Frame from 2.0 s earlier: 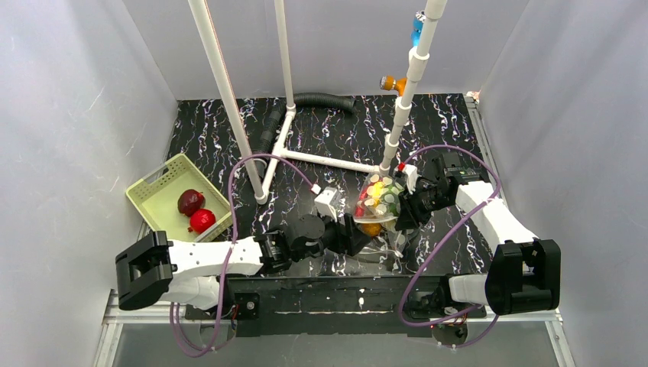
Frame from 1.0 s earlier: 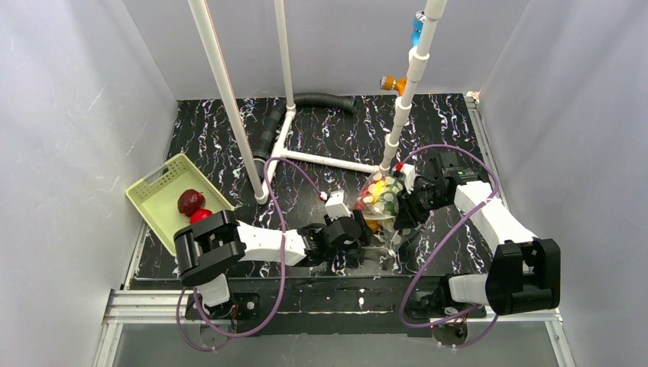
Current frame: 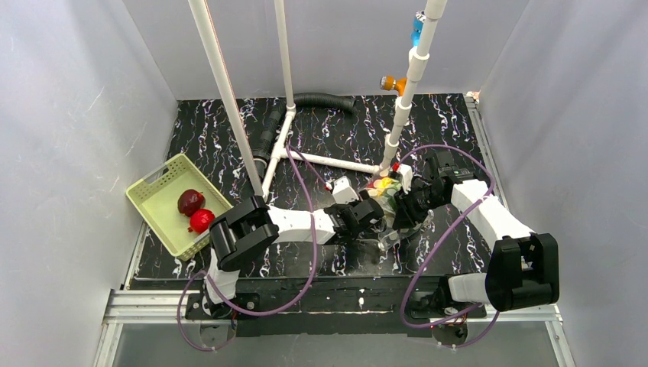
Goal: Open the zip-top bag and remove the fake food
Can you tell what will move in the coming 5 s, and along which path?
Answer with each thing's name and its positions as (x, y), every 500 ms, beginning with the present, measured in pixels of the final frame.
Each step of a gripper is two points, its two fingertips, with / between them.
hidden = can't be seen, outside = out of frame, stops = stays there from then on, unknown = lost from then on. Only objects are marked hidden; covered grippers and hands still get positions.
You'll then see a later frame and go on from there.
orange fake food piece: hidden hidden hidden hidden (368, 227) (356, 232) (331, 233) (307, 232) (284, 227) (267, 221) (252, 211)
robot's left gripper: (356, 219)/(374, 211) (364, 211)/(375, 207) (364, 213)/(376, 210) (358, 219)/(371, 218) (361, 223)/(373, 223) (349, 227)/(360, 228) (321, 229)/(331, 231) (299, 228)/(309, 229) (276, 225)/(288, 225) (258, 217)/(271, 215) (242, 210)/(255, 207)

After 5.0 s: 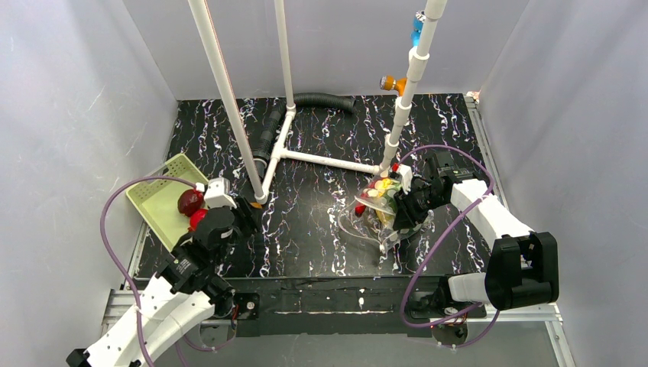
orange fake food piece: (252, 211) hidden hidden hidden hidden (219, 210) (219, 210) (219, 210) (219, 210) hidden hidden
robot's left gripper: (247, 212)/(260, 209) (230, 205)/(243, 200) (217, 200)/(229, 193) (206, 201)/(217, 193) (201, 205)/(213, 194) (196, 210)/(219, 189) (202, 202)/(225, 183) (215, 198)/(237, 182) (225, 199)/(246, 185) (236, 201)/(257, 190) (248, 213)/(268, 203)

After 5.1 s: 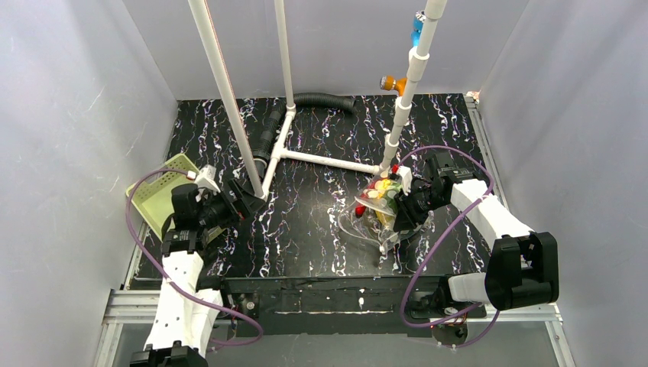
robot's left gripper: (245, 211)/(265, 201) (261, 222)/(281, 214) (271, 233)/(291, 226) (281, 239)/(302, 236) (294, 245)/(315, 246) (308, 247)/(330, 254) (320, 251)/(343, 261) (336, 247)/(361, 257) (351, 224)/(376, 238) (348, 217)/(360, 223) (355, 212)/(364, 217)

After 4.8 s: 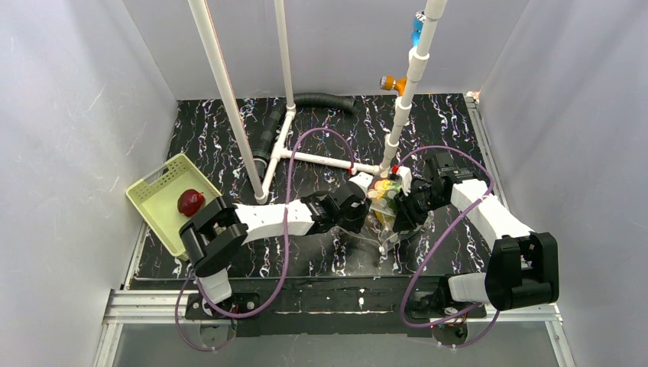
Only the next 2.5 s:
robot's left gripper: (352, 217)/(362, 222) (353, 209)/(363, 214) (356, 204)/(368, 209) (356, 204)/(367, 209) (363, 202)/(374, 208) (366, 198)/(378, 204)

